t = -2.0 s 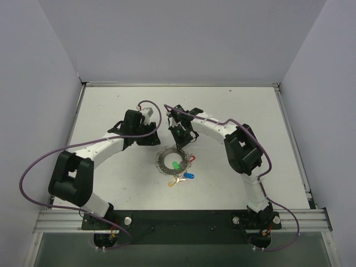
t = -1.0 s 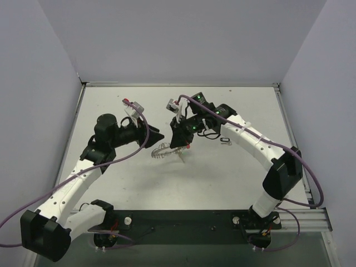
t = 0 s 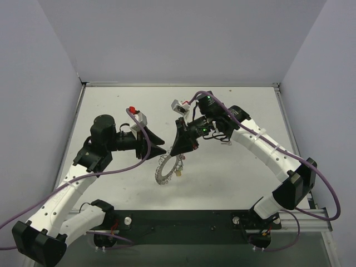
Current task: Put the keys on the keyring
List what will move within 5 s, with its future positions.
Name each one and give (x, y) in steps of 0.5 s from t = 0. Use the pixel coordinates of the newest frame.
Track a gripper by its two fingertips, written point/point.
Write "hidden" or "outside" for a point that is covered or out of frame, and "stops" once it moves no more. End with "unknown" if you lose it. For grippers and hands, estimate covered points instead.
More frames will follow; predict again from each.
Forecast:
metal keyring disc with colored tags: (169, 167) (168, 166) (169, 168) (172, 165) (175, 164) (164, 168) (167, 168) (170, 169) (169, 168) (173, 162) (176, 166)
robot's left gripper: (165, 142)/(167, 151) (169, 146)/(171, 154) (171, 153)/(171, 153) (169, 148)/(169, 148) (168, 150)/(168, 150) (165, 153)/(165, 153) (165, 154)/(165, 154) (166, 155)/(166, 155) (168, 153)/(168, 153) (171, 148)/(171, 148) (175, 149)/(175, 149)
robot's right gripper: (170, 155)/(170, 155) (171, 156)/(171, 156) (172, 156)/(172, 156) (176, 153)/(178, 142) (179, 140)/(182, 127) (186, 125)/(195, 118) (210, 125)/(221, 127) (216, 134)/(225, 134) (195, 123)/(202, 118) (185, 129)/(188, 122) (211, 120)/(219, 120)

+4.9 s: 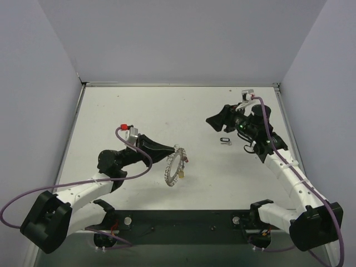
key with black tag: (225, 141) (225, 141) (225, 141) (226, 142) (227, 141) (228, 137) (214, 142) (207, 143) stops
robot's right gripper: (207, 120)/(214, 118) (223, 138)/(228, 138) (226, 137)/(230, 137) (226, 139)/(230, 139) (229, 141)/(229, 141) (228, 136)/(228, 136) (216, 130)/(216, 130) (204, 127)/(206, 126) (197, 136)/(205, 134) (199, 139)/(203, 138) (201, 142)/(202, 142)

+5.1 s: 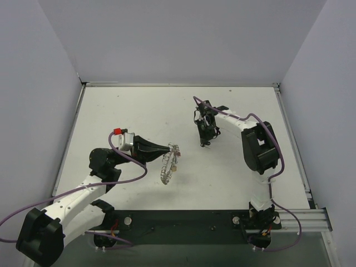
key with black tag: (205, 144) (203, 134) (191, 131) (182, 133) (177, 137) (176, 141) (177, 145) (178, 147) stops
robot's right gripper: (202, 142)/(202, 142) (200, 132)/(200, 132) (188, 129)/(188, 129) (181, 130)/(181, 130) (176, 135)/(176, 135) (174, 139)/(174, 139) (176, 143)/(176, 143) (177, 147)/(177, 147) stops

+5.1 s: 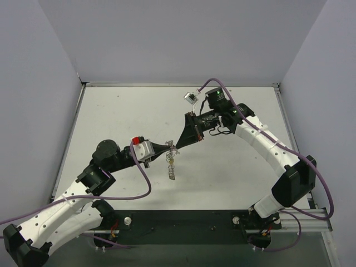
metal keyring disc with colored tags: (171, 160) (171, 162) (171, 162) (174, 164) (176, 163) (174, 161) (175, 160) (178, 161) (181, 157) stops
key with black tag: (177, 149) (178, 149) (178, 149) (178, 149) (179, 148) (179, 148) (181, 147) (183, 147) (183, 142) (181, 143) (179, 142)
robot's left gripper: (170, 147)/(170, 147) (171, 148)/(171, 148) (171, 149)/(171, 149) (172, 149)/(172, 149) (173, 148)/(173, 148) (173, 146)/(173, 146) (175, 146)/(175, 146) (177, 146)/(177, 146) (179, 146)/(179, 146) stops

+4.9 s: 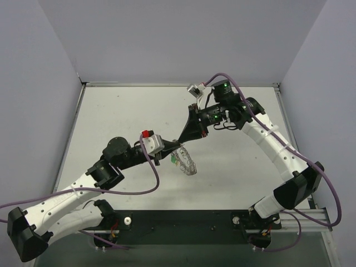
metal keyring disc with colored tags: (184, 158) (179, 159) (178, 159) (179, 157) (178, 151) (175, 152) (173, 155) (173, 155) (172, 156) (174, 155) (174, 153)
key with black tag: (179, 142) (174, 139) (174, 140) (172, 133) hidden (188, 158) stops
robot's left gripper: (180, 145)/(180, 145) (177, 142)/(177, 142) (177, 144)/(177, 144) (177, 140)/(177, 140) (173, 133)/(173, 133) (170, 135)/(170, 135) stops
robot's right gripper: (178, 141)/(178, 141) (174, 139)/(174, 139) (174, 140)/(174, 140) (171, 138)/(171, 137) (164, 142)/(165, 137) (169, 135)/(174, 126) (179, 134)/(180, 123) (174, 136)/(174, 130) (171, 140)/(171, 135) (171, 140)/(171, 137) (171, 137)/(171, 137)

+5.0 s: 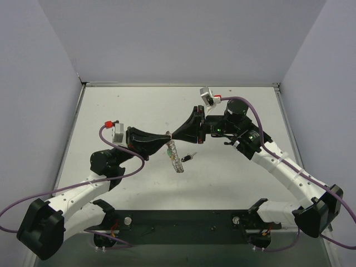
metal keyring disc with colored tags: (174, 152) (175, 154) (175, 159) (177, 166) (183, 169) (190, 170) (189, 171) (189, 166) (191, 163) (193, 161) (195, 159)
robot's left gripper: (170, 137)/(170, 137) (170, 138)/(170, 138) (166, 134)/(168, 141) (170, 123)/(173, 139) (176, 146)/(177, 155) (184, 152)/(184, 159) (188, 155)/(188, 155) (188, 152)/(188, 152) (189, 145)/(189, 145) stops
robot's right gripper: (171, 137)/(171, 137) (171, 138)/(171, 138) (173, 141)/(173, 141) (183, 146)/(183, 146) (184, 155)/(184, 155) (184, 155)/(184, 155) (187, 156)/(187, 156) (184, 154)/(187, 142) (188, 144)/(190, 137) (190, 144)/(191, 139) (191, 144)/(191, 143)

